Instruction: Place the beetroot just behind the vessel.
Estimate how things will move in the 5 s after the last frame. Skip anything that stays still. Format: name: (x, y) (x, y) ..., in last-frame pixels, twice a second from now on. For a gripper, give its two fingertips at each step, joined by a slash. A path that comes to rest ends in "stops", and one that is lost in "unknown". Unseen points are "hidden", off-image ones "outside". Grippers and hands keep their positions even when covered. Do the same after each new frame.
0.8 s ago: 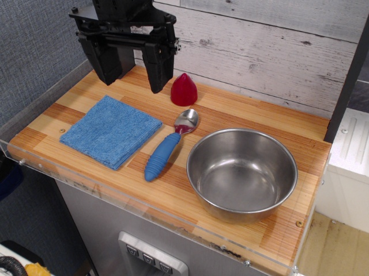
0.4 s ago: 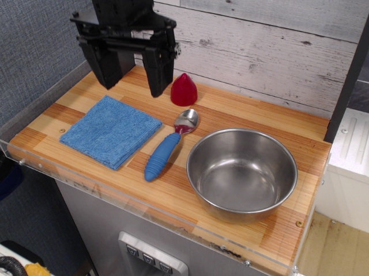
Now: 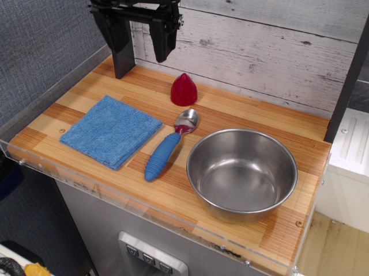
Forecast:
red toy beetroot: (184, 91) (184, 91) (184, 91) (184, 91) (181, 90) (176, 89) (181, 77) (218, 66) (251, 86) (275, 102) (280, 122)
black robot gripper: (117, 53)/(161, 62) (134, 69)/(173, 78) (150, 85)/(185, 94) (161, 90)/(194, 98) (160, 94)/(193, 101) (160, 95)/(188, 101) (165, 83)/(193, 89) (200, 70)/(229, 78) (233, 88)/(263, 100) (257, 103)/(287, 118) (262, 122)/(291, 138)

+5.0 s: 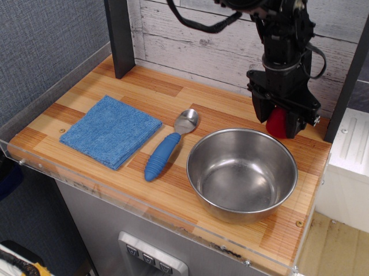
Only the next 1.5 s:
black robot gripper: (262, 122)/(291, 138) (261, 117)/(290, 134) (259, 113)/(290, 130) (257, 108)/(290, 127)

